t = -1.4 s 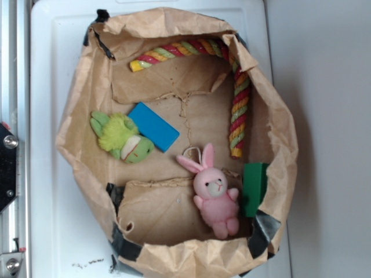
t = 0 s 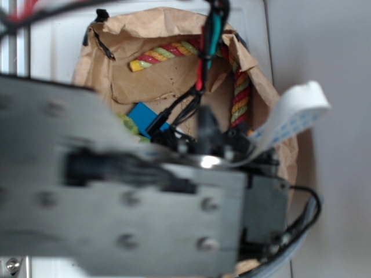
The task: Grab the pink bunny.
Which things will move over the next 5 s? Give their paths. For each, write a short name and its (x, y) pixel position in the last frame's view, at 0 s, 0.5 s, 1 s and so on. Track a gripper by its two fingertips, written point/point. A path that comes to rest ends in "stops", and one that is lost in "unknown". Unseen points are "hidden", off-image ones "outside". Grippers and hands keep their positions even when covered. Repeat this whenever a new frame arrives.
pink plush bunny: hidden hidden (213, 194) (213, 194) (213, 194) (214, 192) (217, 182) (219, 187) (220, 195) (194, 164) (164, 120)
green block: hidden hidden hidden hidden hidden hidden hidden (246, 204) (242, 213) (239, 217) (238, 217)
black robot gripper: (177, 180)/(229, 194) (188, 172)/(236, 189) (194, 168)/(241, 185) (197, 169)/(242, 185) (201, 169)/(243, 185) (205, 162)/(243, 179) (217, 159)/(249, 177) (229, 171)/(246, 184) (233, 177)/(245, 186) (208, 143)/(222, 153) (187, 105)/(200, 119)

